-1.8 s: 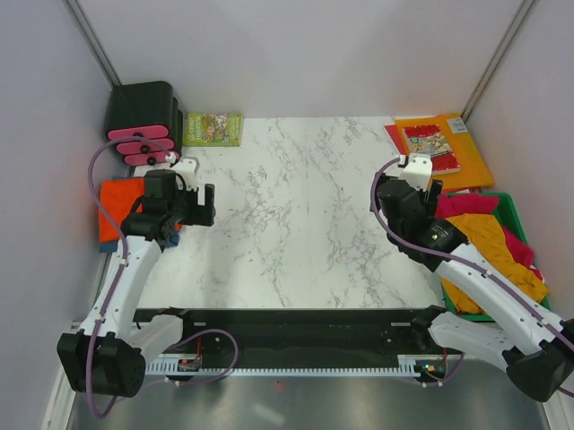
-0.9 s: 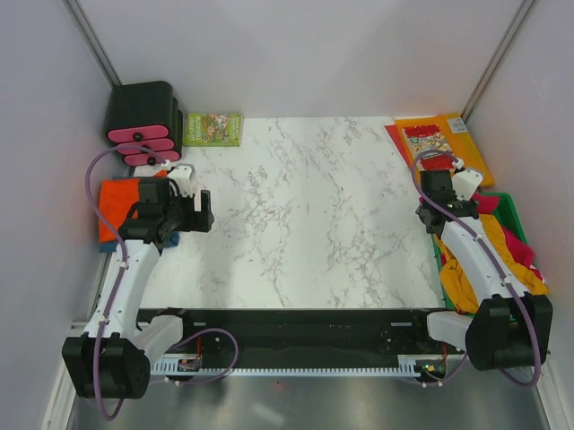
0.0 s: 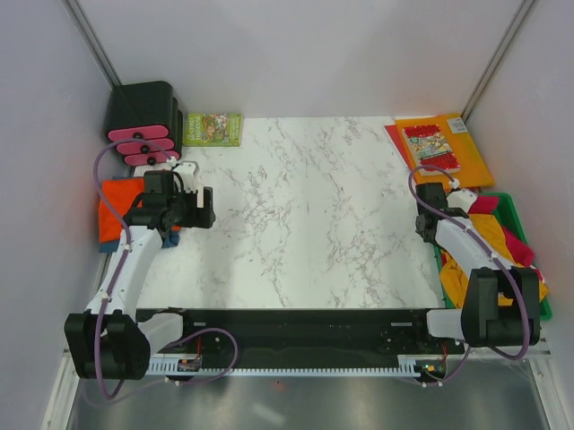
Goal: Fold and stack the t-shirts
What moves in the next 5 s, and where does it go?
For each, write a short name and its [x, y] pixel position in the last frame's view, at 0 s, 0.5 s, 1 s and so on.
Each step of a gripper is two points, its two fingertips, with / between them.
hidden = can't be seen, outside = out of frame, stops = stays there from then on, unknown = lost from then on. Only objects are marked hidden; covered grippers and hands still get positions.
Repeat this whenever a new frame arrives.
yellow t-shirt: [487, 265] [486, 266] [482, 263] [424, 232] [344, 217] [287, 226] stops
robot's left gripper: [187, 215]/[214, 217] [188, 216]/[214, 218] [188, 216]/[214, 218] [186, 215]/[213, 218] [181, 208]/[209, 212] [180, 209]/[210, 213] [186, 224]/[210, 228] [179, 228]/[203, 232] [191, 223]/[191, 223] [197, 213]/[197, 213] [201, 216]/[201, 216]
robot's right gripper: [432, 236]/[446, 245] [437, 232]/[445, 238] [436, 230]/[436, 230] [372, 144]/[372, 144] [235, 136]/[235, 136] [248, 168]/[278, 159] [306, 205]/[331, 201] [311, 213]/[335, 210] [315, 215]/[338, 213] [352, 219]/[372, 222] [349, 233]/[365, 235]

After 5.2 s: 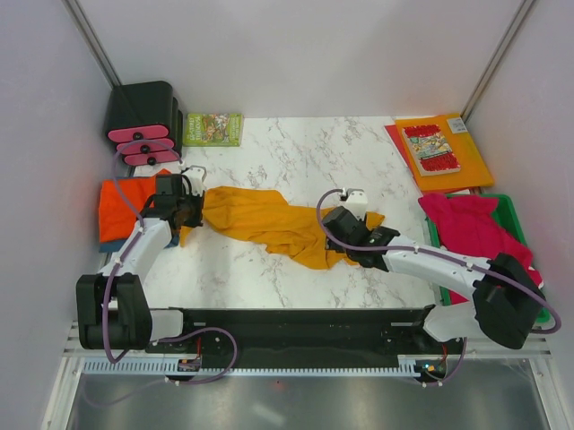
yellow t-shirt: [287, 226] [287, 226] [284, 221] [292, 175] [292, 196] [295, 200] stops
robot's left gripper: [201, 217]/[201, 217] [201, 217]/[201, 217] [201, 216]/[201, 216] [176, 152]/[176, 152] [179, 176]/[179, 176] [205, 172]/[205, 172] [197, 152]/[219, 156] [196, 197]/[214, 200] [199, 202]/[214, 204] [200, 196]/[212, 198] [206, 200]/[206, 200]
robot's right gripper: [330, 238]/[346, 238] [317, 262]/[330, 261] [335, 243]/[335, 243] [417, 143]/[417, 143] [419, 161]/[419, 161] [395, 159]/[395, 159] [373, 145]/[395, 150] [341, 206]/[356, 206] [339, 204]/[351, 204] [335, 208]/[345, 208] [335, 208]/[344, 208]

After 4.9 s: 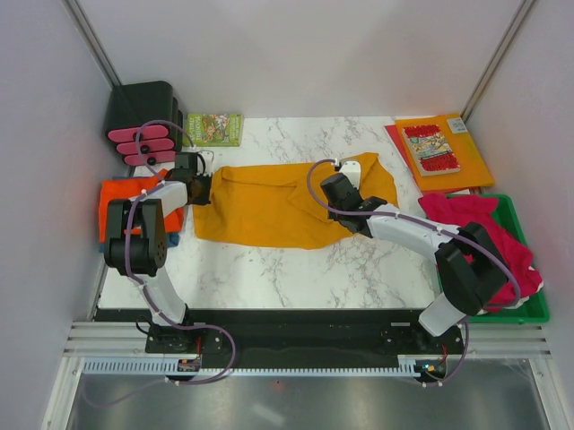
robot's right gripper: [335, 208]/[344, 208] [334, 208]/[343, 208] [331, 208]/[344, 208] [331, 208]/[344, 208] [330, 207]/[344, 208] [336, 207]/[354, 208] [336, 208]/[347, 209] [322, 216]/[334, 217] [321, 220]/[332, 221] stops

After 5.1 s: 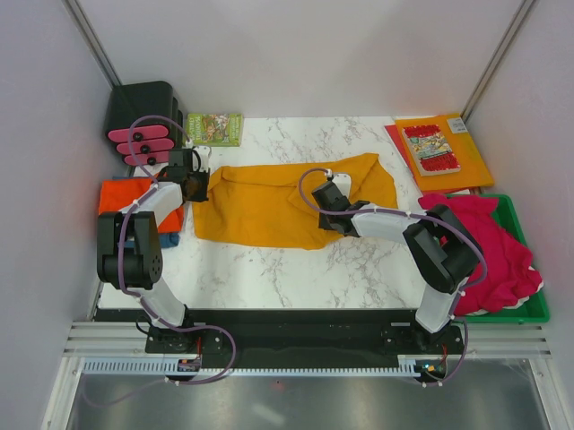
yellow t-shirt: [296, 202] [296, 202] [296, 202] [296, 202] [296, 202] [296, 203] [294, 204] [294, 206] [302, 197] [321, 178] [307, 209]
robot's left gripper: [205, 195]/[205, 195] [205, 197]/[205, 197] [205, 197]/[205, 197] [206, 198]/[206, 198] [206, 198]/[206, 198] [206, 198]/[206, 198] [207, 197]/[207, 197] [205, 188]/[205, 188] [174, 134]/[174, 134] [137, 138]/[137, 138] [112, 143]/[112, 143]
robot's right gripper: [325, 221]/[332, 221] [327, 221]/[329, 221] [326, 212]/[326, 212] [325, 212]/[328, 212] [323, 217]/[328, 217] [327, 212]/[327, 212] [348, 158]/[348, 158] [365, 169]/[365, 169] [393, 122]/[393, 122] [468, 127]/[468, 127] [535, 113]/[535, 113]

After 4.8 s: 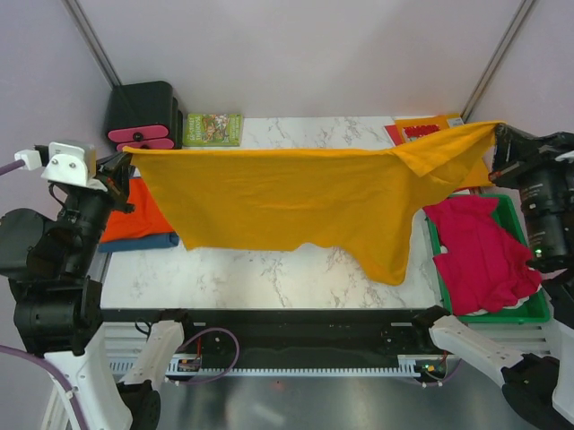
yellow t-shirt: [309, 197] [305, 221] [301, 235] [304, 202] [328, 173] [353, 143] [307, 215] [302, 228] [299, 215] [298, 210] [297, 208]
robot's left gripper: [128, 148]/[128, 148] [105, 152]/[105, 152] [186, 159]/[186, 159] [199, 145]/[199, 145] [191, 119]/[191, 119] [135, 141]/[135, 141] [162, 144]/[162, 144] [203, 160]/[203, 160] [204, 138]/[204, 138] [206, 131]/[206, 131] [210, 135]/[210, 135]
robot's right gripper: [502, 122]/[502, 122] [520, 117]/[520, 117] [414, 130]/[414, 130] [387, 110]/[387, 110] [386, 91]/[386, 91] [547, 86]/[547, 86] [451, 102]/[451, 102] [386, 130]/[386, 130] [374, 114]/[374, 114] [371, 111]/[371, 111] [368, 121]/[368, 121]

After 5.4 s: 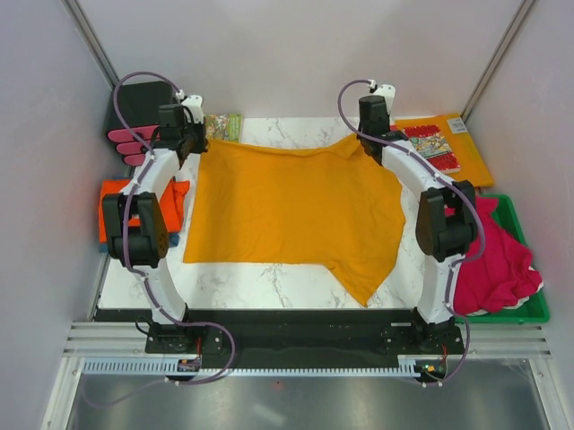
yellow t-shirt: [297, 208] [297, 214] [297, 220] stops
robot's left gripper: [206, 142]/[206, 142] [203, 157]/[203, 157] [201, 173]/[201, 173] [200, 177]/[200, 177] [200, 181]/[200, 181] [201, 192]/[201, 192] [198, 187]/[198, 187] [203, 189]/[203, 189] [202, 193]/[202, 193] [199, 166]/[209, 168] [227, 175]/[228, 175]
robot's right gripper: [371, 129]/[371, 129] [375, 154]/[375, 154] [379, 173]/[379, 173] [376, 184]/[376, 184] [376, 203]/[376, 203] [377, 212]/[377, 212] [381, 215]/[381, 215] [384, 220]/[384, 220] [382, 219]/[387, 220] [368, 182]/[378, 185] [359, 179]/[359, 179]

